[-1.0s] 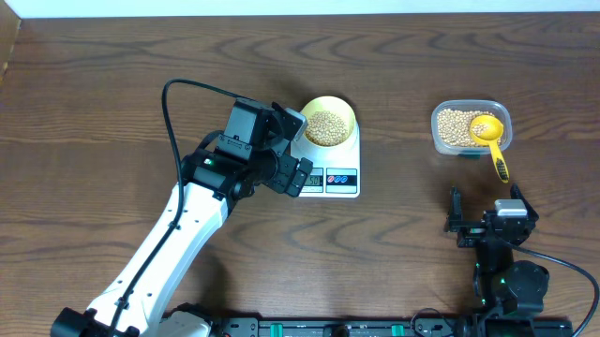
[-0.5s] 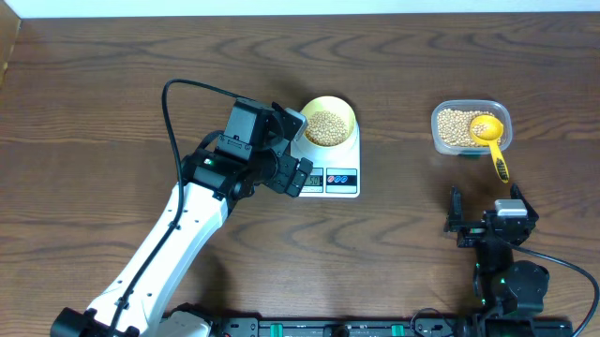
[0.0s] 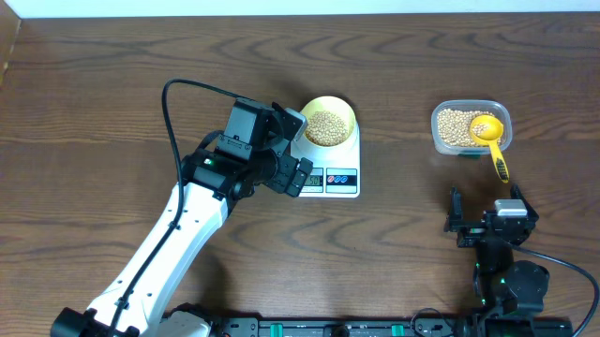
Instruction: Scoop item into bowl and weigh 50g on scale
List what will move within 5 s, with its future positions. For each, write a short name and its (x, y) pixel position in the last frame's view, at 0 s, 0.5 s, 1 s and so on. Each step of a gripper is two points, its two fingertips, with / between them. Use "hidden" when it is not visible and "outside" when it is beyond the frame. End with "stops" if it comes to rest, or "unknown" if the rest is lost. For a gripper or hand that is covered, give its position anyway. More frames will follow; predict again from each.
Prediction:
robot's left gripper: (273, 148)/(310, 170) (273, 148)/(310, 170) (273, 148)/(310, 170) (273, 148)/(310, 170) (244, 130)/(286, 149) (187, 123)/(236, 128) (169, 152)/(219, 154) (167, 171)/(218, 174) (167, 176)/(218, 179) (167, 180)/(217, 182) (174, 185)/(222, 187)

